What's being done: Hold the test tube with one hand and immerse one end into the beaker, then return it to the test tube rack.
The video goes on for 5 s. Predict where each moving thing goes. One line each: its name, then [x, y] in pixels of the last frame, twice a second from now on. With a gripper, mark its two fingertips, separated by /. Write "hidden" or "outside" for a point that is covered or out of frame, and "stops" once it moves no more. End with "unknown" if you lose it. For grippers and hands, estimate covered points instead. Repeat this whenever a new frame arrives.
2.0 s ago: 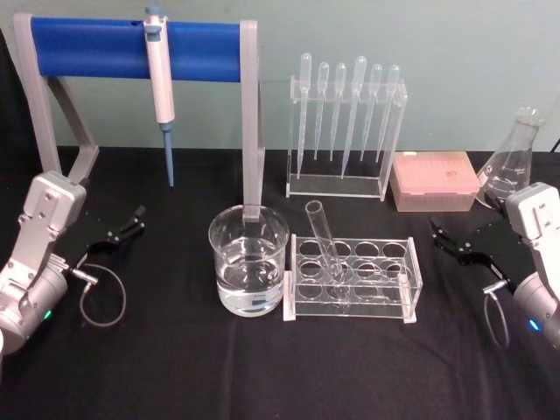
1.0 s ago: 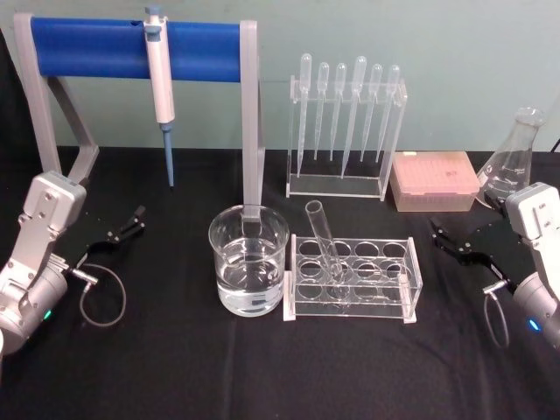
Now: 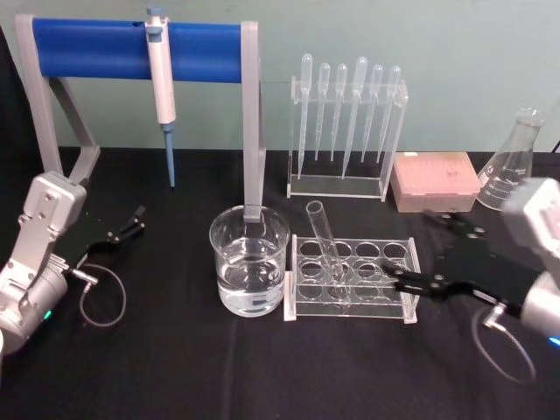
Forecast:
glass test tube: [329, 253] [329, 253] [329, 253] [329, 253] [335, 233] [349, 190] [354, 174] stops
robot's right gripper: [385, 268]/[423, 220] [328, 260]/[356, 211] [302, 261]/[329, 214] [311, 249]/[326, 223] [320, 230]/[327, 219] [342, 174]/[352, 164] [346, 158]/[356, 149] stops

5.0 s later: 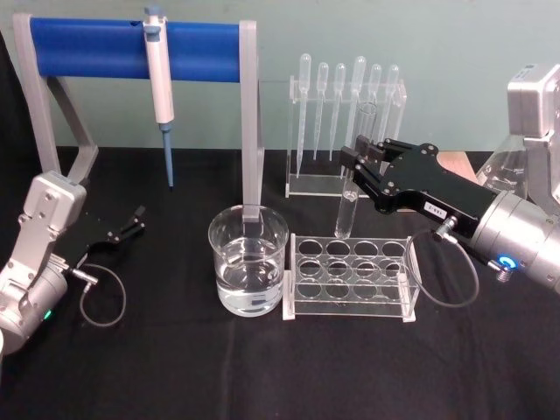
glass test tube: [355, 171] [355, 171] [355, 171] [355, 171] [355, 171] [345, 167] [270, 150] [250, 200] [250, 229] stops
robot's right gripper: [346, 158]/[356, 150] [346, 159]/[356, 150] [346, 159]/[356, 150] [346, 159]/[356, 150] [346, 159]/[356, 150] [336, 153]/[346, 144] [256, 135]/[266, 124] [236, 189]/[245, 179] [239, 221]/[247, 211] stops

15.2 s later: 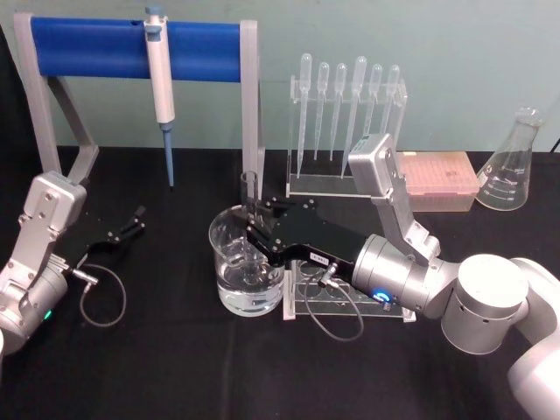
glass test tube: [250, 229] [250, 227] [256, 204] [300, 151] [355, 200] [356, 219] [349, 232] [343, 245] [338, 257] [335, 262] [335, 262]
robot's right gripper: [239, 220]/[248, 210] [239, 220]/[248, 210] [237, 192]/[246, 181] [289, 133]/[300, 120] [353, 190]/[363, 180] [344, 208]/[354, 199] [341, 215]/[351, 205] [335, 235]/[344, 225] [324, 254]/[341, 235] [353, 300]/[391, 261] [456, 280]/[510, 257]

